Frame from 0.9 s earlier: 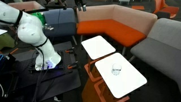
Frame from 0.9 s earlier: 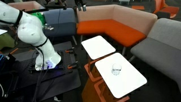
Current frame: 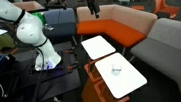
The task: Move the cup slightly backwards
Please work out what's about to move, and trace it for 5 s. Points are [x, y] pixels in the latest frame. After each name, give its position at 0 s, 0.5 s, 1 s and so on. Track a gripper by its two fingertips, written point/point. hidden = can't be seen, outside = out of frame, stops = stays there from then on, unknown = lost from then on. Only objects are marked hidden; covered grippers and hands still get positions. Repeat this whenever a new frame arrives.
clear glass cup: [116, 69] [116, 69] [116, 69] [116, 69] [116, 69] [116, 69] [115, 70] [117, 65] [119, 61] [119, 59] [119, 58]
gripper: [98, 18]/[93, 14] [111, 38]/[107, 31] [115, 54]/[113, 47] [118, 63]/[116, 56] [117, 67]/[115, 60] [115, 67]/[114, 63] [114, 66]/[114, 66] [115, 66]/[115, 65] [117, 57]/[117, 56] [116, 54]/[115, 54] [118, 55]/[118, 55]

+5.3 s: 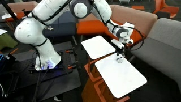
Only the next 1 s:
gripper: [118, 56]/[118, 55] [119, 56]/[118, 55] [121, 55]/[117, 52]

